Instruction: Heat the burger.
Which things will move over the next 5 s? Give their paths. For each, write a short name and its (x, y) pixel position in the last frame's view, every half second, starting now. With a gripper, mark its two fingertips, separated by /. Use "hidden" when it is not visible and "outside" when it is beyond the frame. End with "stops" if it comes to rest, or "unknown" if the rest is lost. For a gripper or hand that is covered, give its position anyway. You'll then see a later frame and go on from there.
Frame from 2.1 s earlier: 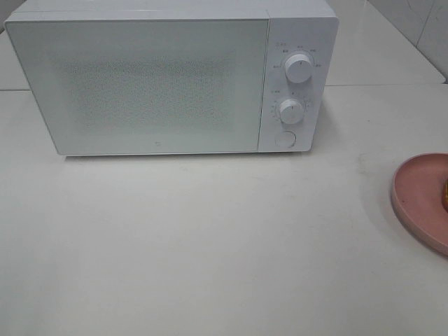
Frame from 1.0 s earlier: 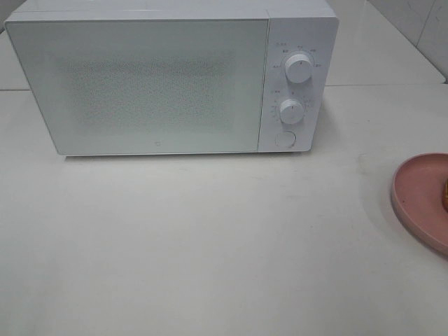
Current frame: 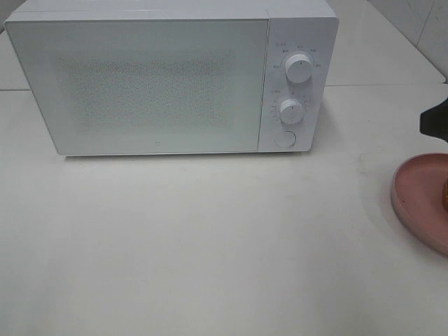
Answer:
black robot gripper: outside (395, 99)/(405, 96) (326, 125)/(340, 122) (288, 137)/(304, 137) (288, 146)/(300, 150) (295, 142)/(305, 148) (310, 145)/(313, 152) (312, 151)/(312, 159) (305, 154)/(305, 161) (299, 148)/(299, 155) (293, 143)/(293, 150)

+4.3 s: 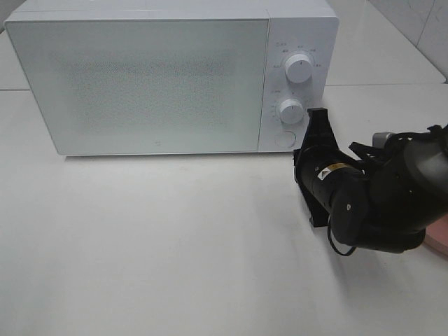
white microwave door: (148, 87) (148, 87) (148, 87) (148, 89) (143, 103) (125, 125) (101, 145) stops
black robot gripper: (302, 150)/(302, 158) (295, 145)/(295, 152) (289, 140)/(289, 146) (285, 137)/(285, 143) (284, 136)/(284, 141) (283, 135)/(283, 141) (284, 136)/(284, 142) (285, 143)/(286, 149) (284, 157)/(287, 164) (292, 175)/(296, 182) (338, 193)/(344, 193)

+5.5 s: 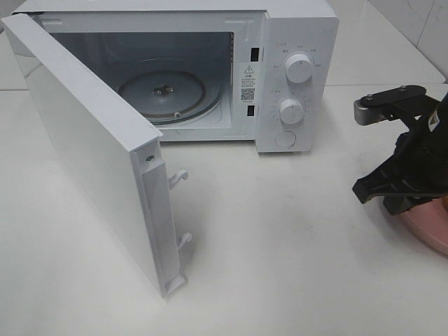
black robot gripper: (391, 210)/(399, 200) (386, 214)/(404, 203) (385, 220)/(410, 209) (382, 230)/(406, 218) (385, 233)/(407, 220) (398, 231)/(414, 220) (411, 229)/(421, 220) (428, 234)/(434, 224) (435, 225)/(441, 216) (439, 235)/(445, 225) (433, 235)/(438, 225)

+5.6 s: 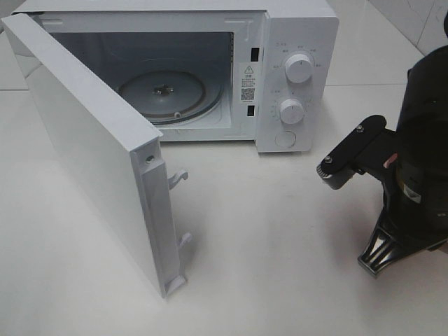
pink plate: (447, 196) (447, 192) (407, 188) (374, 175) (349, 167) (320, 165) (299, 166) (276, 174) (256, 162) (250, 150) (218, 149)
burger: hidden hidden (411, 152) (381, 139) (353, 133) (315, 132) (290, 133) (263, 141) (243, 127) (237, 117) (207, 118)
black robot gripper: (427, 234)/(431, 224) (426, 232)/(429, 223) (401, 228)/(403, 218) (379, 213)/(380, 203) (364, 206)/(364, 196) (346, 203)/(346, 193) (338, 198)/(339, 188) (330, 199)/(332, 189) (318, 183)/(320, 173) (312, 169)/(314, 160) (275, 167)/(277, 158)

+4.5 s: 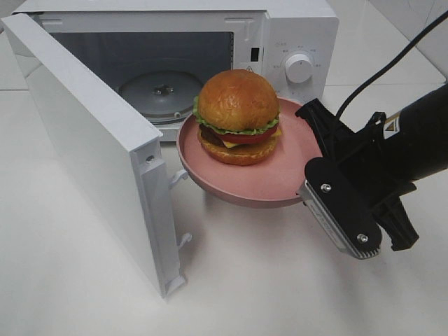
pink plate: (250, 150) (218, 149) (196, 139) (181, 130) (168, 113) (167, 102) (164, 92) (158, 85) (159, 87) stops
burger: (237, 117) (207, 118) (185, 110) (171, 105) (158, 91) (157, 78) (158, 67) (152, 62) (153, 63) stops
black robot gripper: (312, 169)/(314, 160) (275, 167)/(277, 158) (246, 156)/(247, 146) (224, 143)/(226, 134) (202, 124)/(204, 116) (190, 118)/(192, 110) (182, 108)/(183, 100) (175, 102)/(176, 94) (184, 116)/(182, 96) (193, 130)/(188, 98) (209, 136)/(205, 99)

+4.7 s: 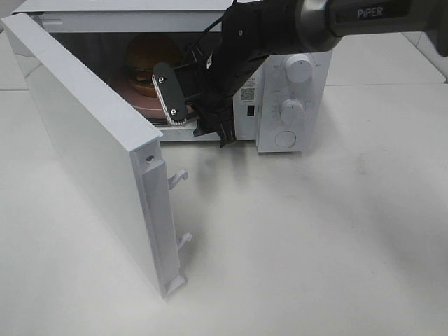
black robot gripper: (196, 134)/(192, 99) (216, 137)/(212, 98) (236, 139)/(233, 98) (254, 146)/(255, 102) (277, 164)/(298, 114) (322, 197)/(374, 129) (396, 222)/(434, 159) outside outside outside outside

